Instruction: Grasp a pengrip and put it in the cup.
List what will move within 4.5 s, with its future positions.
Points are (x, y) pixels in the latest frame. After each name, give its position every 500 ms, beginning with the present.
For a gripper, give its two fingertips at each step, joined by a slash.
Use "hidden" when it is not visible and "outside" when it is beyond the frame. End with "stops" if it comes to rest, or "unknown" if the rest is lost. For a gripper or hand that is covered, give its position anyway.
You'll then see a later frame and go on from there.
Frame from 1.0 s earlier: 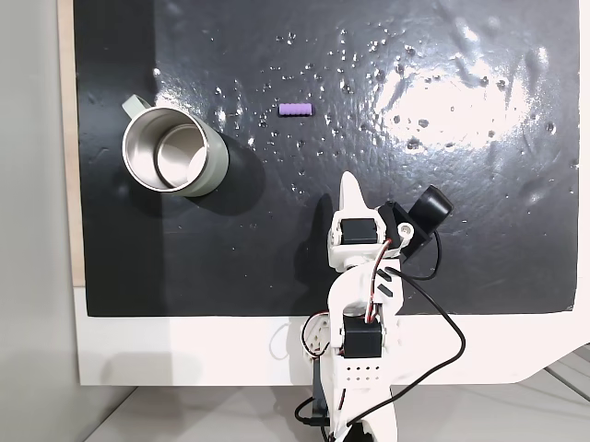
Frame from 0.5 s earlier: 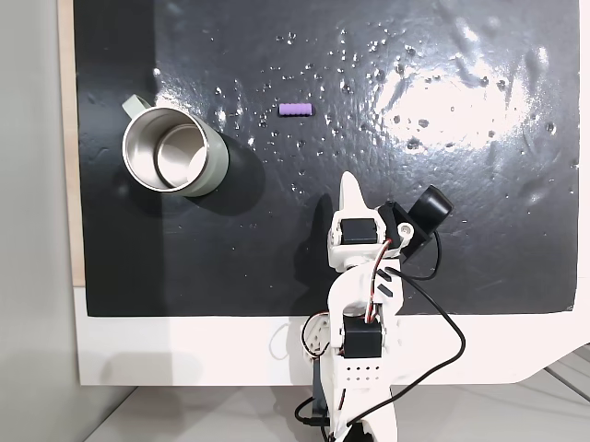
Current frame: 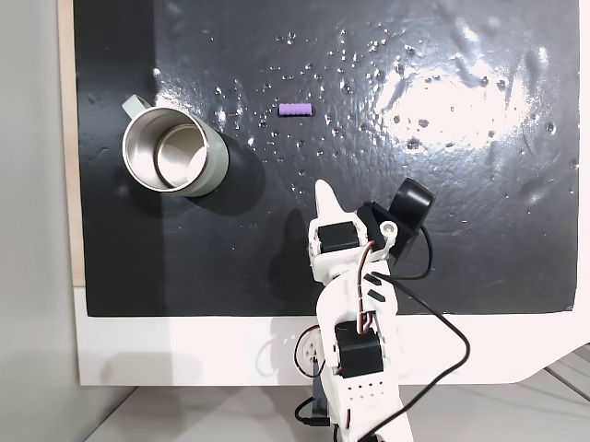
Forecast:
gripper: (328, 180)/(328, 180) (298, 154)/(299, 152) (285, 132)/(293, 96) (293, 117)/(301, 88) (294, 119)/(302, 90) (296, 123)/(302, 103) (298, 127)/(299, 125) (295, 103)/(295, 101) (266, 107)/(266, 105) (186, 150)/(186, 149)

